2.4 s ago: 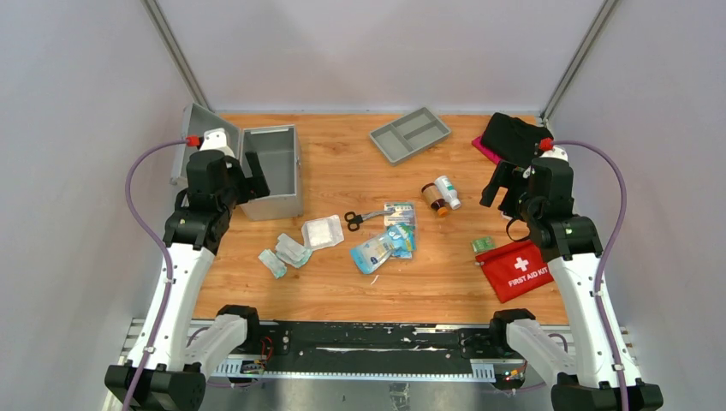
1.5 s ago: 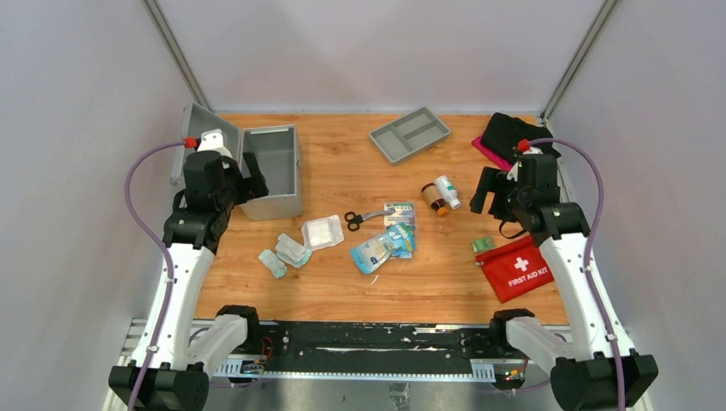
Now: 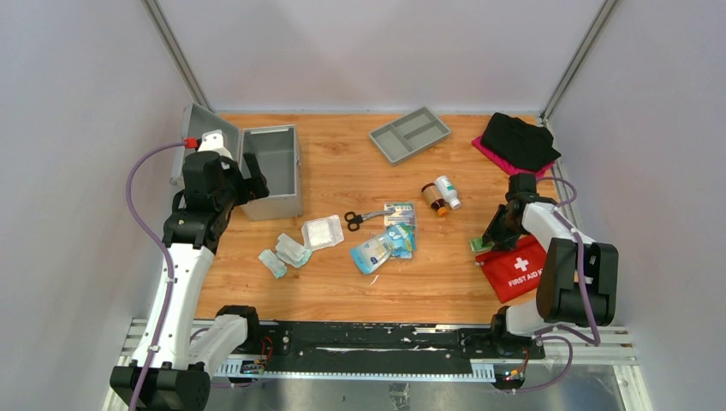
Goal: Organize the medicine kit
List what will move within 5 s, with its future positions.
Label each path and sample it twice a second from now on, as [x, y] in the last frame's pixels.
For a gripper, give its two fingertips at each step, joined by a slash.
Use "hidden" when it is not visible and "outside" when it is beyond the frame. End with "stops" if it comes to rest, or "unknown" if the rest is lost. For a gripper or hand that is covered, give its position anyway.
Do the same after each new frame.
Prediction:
red first aid pouch: [516, 269] [516, 269] [516, 269] [517, 266] [515, 261] [502, 243] [423, 217] [405, 213] [394, 213] stops
robot's left gripper: [229, 187]/[264, 178] [229, 187]/[264, 178] [231, 188]/[266, 179] [231, 187]/[266, 179] [231, 187]/[266, 179] [264, 186]/[293, 181] [344, 213]/[367, 216] [364, 219]/[385, 221] [380, 221]/[389, 223] [381, 222]/[381, 222] [382, 225]/[382, 225]
robot's right gripper: [486, 244]/[492, 249] [491, 234]/[501, 240] [505, 245]/[513, 251] [503, 247]/[508, 250] [507, 242]/[507, 242] [501, 222]/[501, 222] [418, 210]/[418, 210] [397, 206]/[397, 206] [391, 206]/[391, 206] [399, 202]/[409, 205] [402, 207]/[413, 211]

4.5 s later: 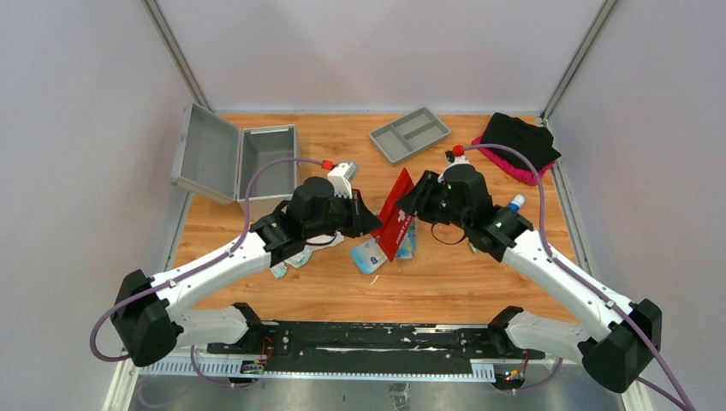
red first aid pouch: [395, 215] [395, 215] [394, 217] [390, 222] [390, 225] [392, 225] [397, 220] [403, 207] [396, 192] stops
robot's left gripper: [381, 222]/[381, 222] [382, 224]/[383, 224] [382, 227]/[383, 227] [383, 230]/[384, 231] [388, 237]/[388, 237] [387, 236]/[387, 237] [372, 222]/[397, 241] [332, 188]/[364, 210] [351, 196]/[373, 231] [370, 209]/[386, 244] [369, 203]/[384, 227]
robot's right gripper: [397, 202]/[407, 205] [402, 207]/[413, 211] [401, 206]/[415, 211] [402, 212]/[415, 216] [397, 212]/[410, 217] [399, 217]/[404, 219] [402, 214]/[402, 214] [411, 197]/[411, 197] [403, 182]/[403, 182] stops

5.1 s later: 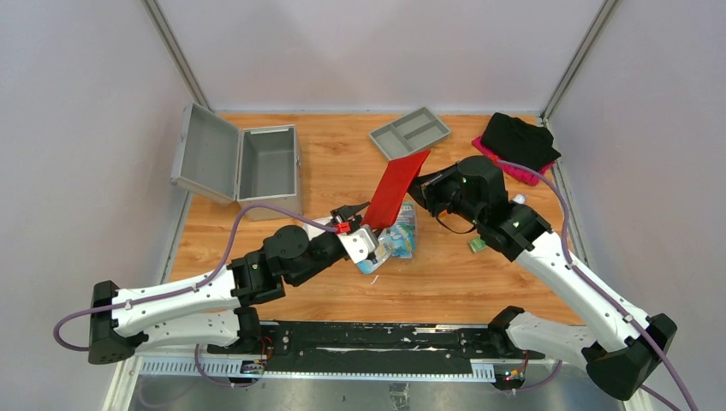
red first aid pouch: [396, 190] [396, 189] [398, 188] [392, 186] [362, 177] [343, 188] [325, 191] [297, 188] [257, 190] [238, 193] [231, 195]
robot's left gripper: [370, 203]/[384, 226] [375, 205]/[385, 222] [379, 212]/[381, 215] [376, 210]/[377, 211] [350, 186]/[351, 187] [329, 190]/[330, 190] [319, 201]/[319, 202] [292, 199]/[293, 200] [247, 205]/[248, 205] [230, 208]/[231, 208] [226, 210]/[227, 210]
robot's right gripper: [402, 181]/[402, 181] [402, 182]/[402, 182] [404, 184]/[404, 184] [403, 178]/[404, 185] [425, 180]/[432, 191] [444, 213]/[456, 218] [396, 220]/[408, 221] [351, 221]/[361, 221] [302, 247]/[310, 244] [294, 265]/[303, 250] [292, 269]/[298, 243]

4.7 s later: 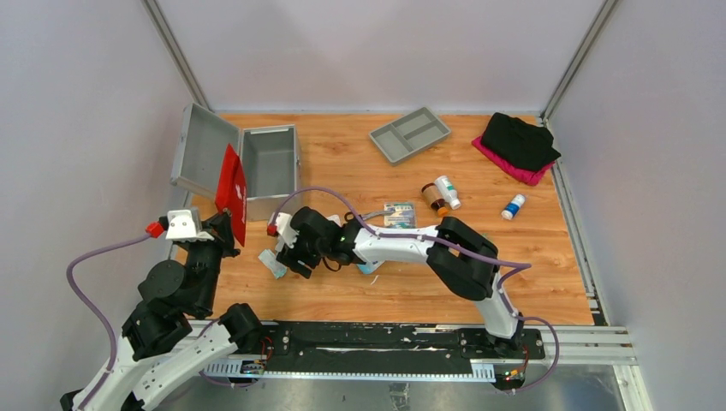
red first aid pouch: [231, 194] [230, 196] [230, 196] [230, 196] [231, 196] [243, 195] [282, 200] [333, 212] [352, 224] [356, 237] [356, 244]
white and teal bandage packet: hidden hidden hidden hidden hidden hidden [339, 231] [392, 214] [395, 229] [396, 237] [394, 240]
robot's left gripper: [227, 209]/[228, 209] [227, 210]/[227, 210] [227, 210]/[228, 210] [227, 210]/[228, 210] [227, 210]/[228, 210] [231, 209]/[232, 209] [267, 208]/[267, 208] [318, 221]/[319, 222] [331, 230]/[332, 231] [335, 241]/[335, 242] [336, 246]/[336, 247]
robot's right gripper: [292, 269]/[301, 247] [291, 273]/[296, 246] [291, 264]/[294, 240] [295, 257]/[297, 245] [298, 251]/[298, 251] [312, 256]/[312, 256] [344, 242]/[344, 242] [411, 211]/[411, 211] [406, 241]/[406, 241] stops

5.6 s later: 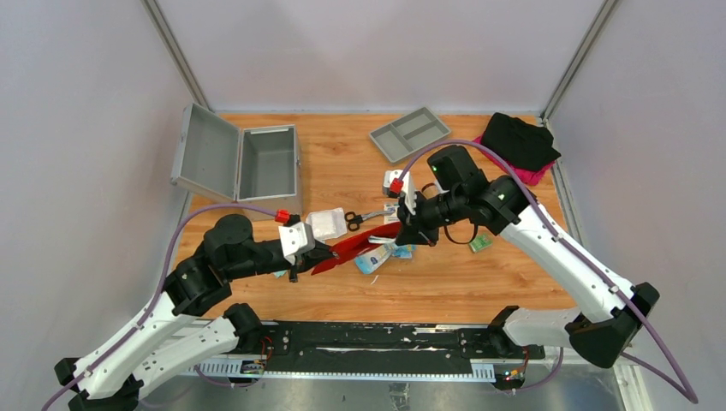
red first aid pouch: [356, 246] [354, 251] [356, 255] [356, 254] [327, 224] [269, 193] [234, 188] [231, 189] [233, 190] [238, 193] [252, 197]
white and teal bandage packet: [383, 241] [373, 247] [372, 251] hidden hidden hidden hidden hidden hidden hidden hidden
small teal bandage strip: [272, 263] [272, 263] [272, 263] [272, 263] [272, 263] [272, 263] [272, 263] [272, 263] [271, 264] [274, 266] [286, 272]
small teal bandage strip: [273, 262] [273, 262] [273, 262] [273, 262] [273, 262] [273, 262] [273, 262] [273, 262] [273, 263] [275, 264] [294, 265]
robot's left gripper: [338, 251]/[339, 252] [340, 254]/[340, 254] [344, 258]/[344, 259] [344, 258]/[344, 259] [324, 232]/[325, 233] [259, 208]/[260, 208] [223, 203]/[224, 203] [221, 204]/[222, 204] [225, 205]/[226, 205] [228, 206]/[229, 206] [241, 211]/[242, 211]
robot's right gripper: [396, 242]/[396, 242] [382, 248]/[382, 248] [383, 247]/[383, 243] [386, 246]/[385, 241] [387, 234]/[388, 229] [339, 236]/[343, 233] [282, 261]/[292, 260] [278, 262]/[289, 262] [275, 263]/[282, 263] [281, 266]/[281, 266] [298, 260]/[298, 260]

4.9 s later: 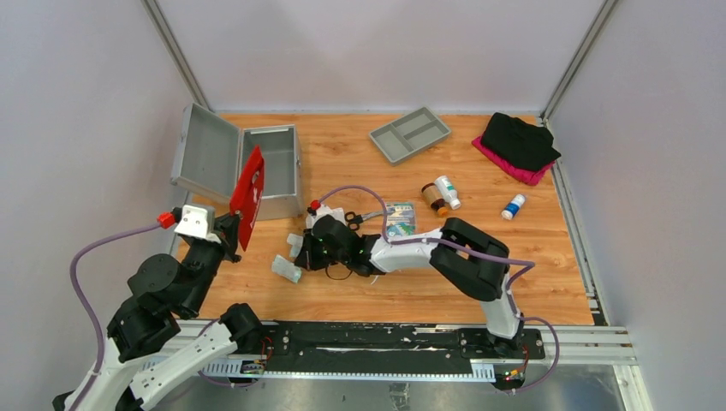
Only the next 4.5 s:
red first aid pouch: [247, 195] [280, 204] [318, 215] [315, 210] [288, 203] [276, 204] stops
small teal bandage strip: [288, 267] [321, 252] [356, 234] [354, 247] [353, 252] [353, 252] [352, 252] stops
robot's left gripper: [239, 210]/[240, 211] [254, 214]/[255, 214] [305, 227]/[305, 228] [314, 225]/[314, 226] [268, 215]/[269, 215] [264, 218]/[265, 218] stops
robot's right gripper: [296, 262]/[296, 262] [316, 254]/[316, 254] [368, 219]/[368, 219] [412, 207]/[414, 205] [372, 237]/[382, 231] [344, 242]/[355, 237] [348, 250]/[359, 245] [349, 252]/[356, 248] [352, 251]/[352, 251] [349, 242]/[349, 242]

